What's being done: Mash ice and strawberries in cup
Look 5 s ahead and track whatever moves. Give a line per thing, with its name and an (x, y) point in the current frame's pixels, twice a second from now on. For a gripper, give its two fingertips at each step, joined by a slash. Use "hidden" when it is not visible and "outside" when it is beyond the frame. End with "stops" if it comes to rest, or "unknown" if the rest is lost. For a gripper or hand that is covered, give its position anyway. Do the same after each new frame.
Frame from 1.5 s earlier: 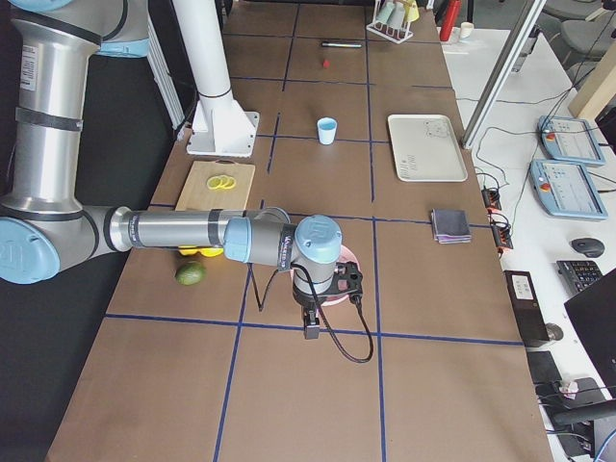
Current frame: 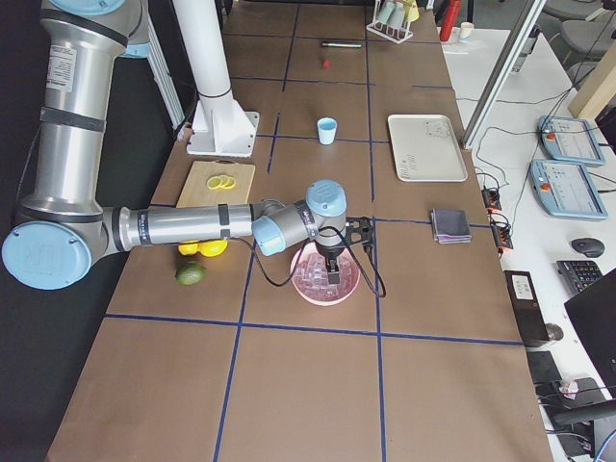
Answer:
clear ice cube: (319, 281) (319, 281) (319, 281) (319, 281) (319, 281) (320, 276) (322, 266) (331, 235) (345, 192) (342, 167) (338, 143)
robot's right gripper: (331, 253)/(334, 282) (329, 249)/(331, 276) (316, 257)/(319, 281) (314, 261)/(318, 281) (313, 266)/(318, 285) (314, 270)/(317, 280) (317, 267)/(318, 273) (324, 233)/(326, 239) (344, 179)/(346, 184) (343, 140)/(345, 145) (339, 126)/(341, 131)

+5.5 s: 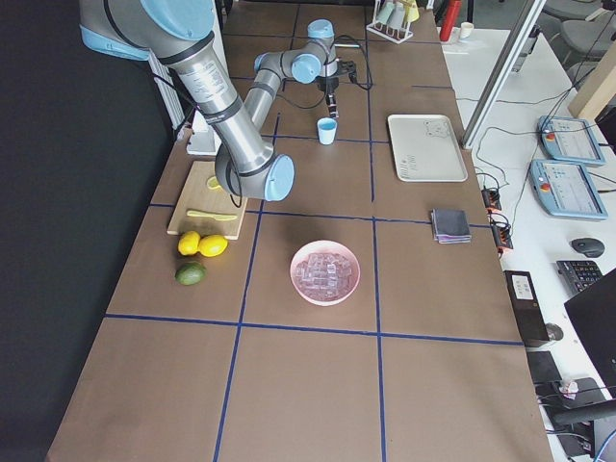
robot's right gripper: (332, 114)/(333, 117) (327, 115)/(327, 118) (324, 119)/(325, 123) (323, 111)/(326, 124) (341, 118)/(344, 132) (352, 146)/(360, 163) (342, 190)/(354, 211) (327, 227)/(338, 250) (326, 247)/(334, 269) (326, 251)/(333, 270) (325, 255)/(332, 273)

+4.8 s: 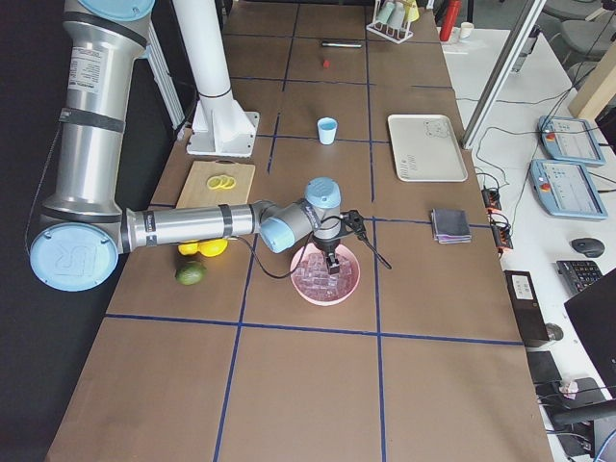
clear ice cube: (332, 269) (332, 269) (332, 269) (332, 269) (333, 268) (334, 264) (346, 225) (353, 181) (346, 149) (338, 121) (329, 116)
robot's right gripper: (326, 254)/(332, 273) (325, 257)/(331, 274) (326, 258)/(332, 274) (326, 259)/(332, 274) (327, 263)/(331, 272) (329, 259)/(332, 267) (341, 222)/(344, 230) (352, 172)/(354, 178) (347, 136)/(347, 142) (340, 117)/(339, 122) (330, 114)/(330, 119)

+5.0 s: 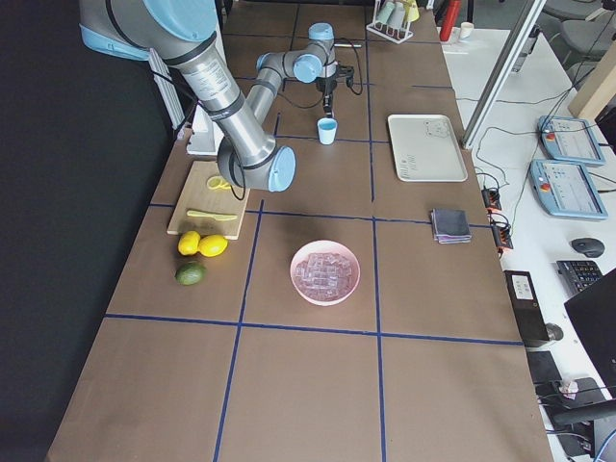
robot's right gripper: (330, 114)/(330, 118) (330, 117)/(329, 122) (331, 112)/(330, 124) (345, 124)/(346, 139) (353, 166)/(361, 184) (340, 221)/(351, 243) (331, 252)/(342, 275) (329, 268)/(337, 289) (328, 271)/(336, 290) (327, 275)/(333, 291) (330, 278)/(333, 287)

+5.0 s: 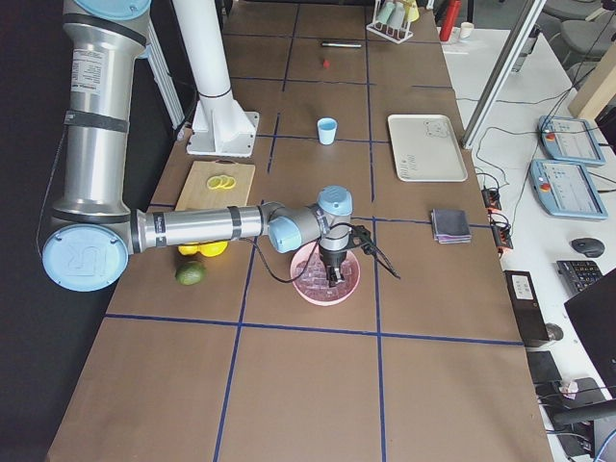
clear ice cube: (337, 284) (340, 267) (352, 213) (353, 172) (342, 149) (331, 126) hidden hidden hidden hidden hidden
robot's right gripper: (329, 278)/(333, 287) (332, 268)/(335, 273) (351, 213)/(353, 218) (352, 160)/(352, 164) (343, 130)/(343, 134) (333, 120)/(332, 123) (328, 121)/(328, 124) (328, 115)/(327, 129) (343, 122)/(342, 138) (360, 159)/(366, 177) (355, 209)/(367, 231)

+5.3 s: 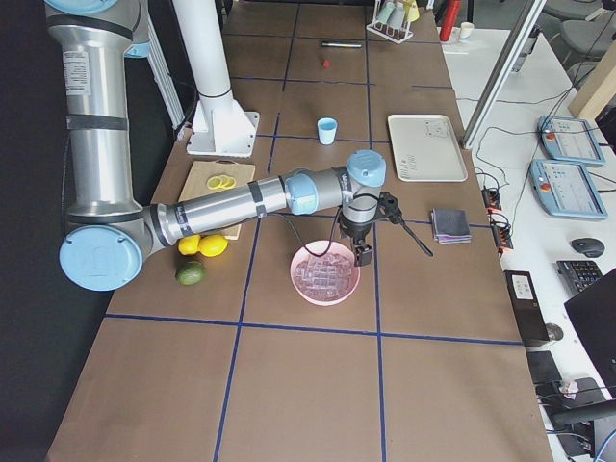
robot's left gripper: outside/(338, 7) outside/(338, 6) outside/(344, 6) outside/(352, 7) (352, 23)/(348, 30) (338, 51)/(336, 59) (327, 59)/(325, 67) (325, 60)/(322, 68) (325, 61)/(322, 69) (324, 65)/(322, 70) (324, 66)/(324, 69)
robot's right gripper: (345, 237)/(358, 263) (318, 280)/(326, 311) (306, 291)/(309, 324) stops

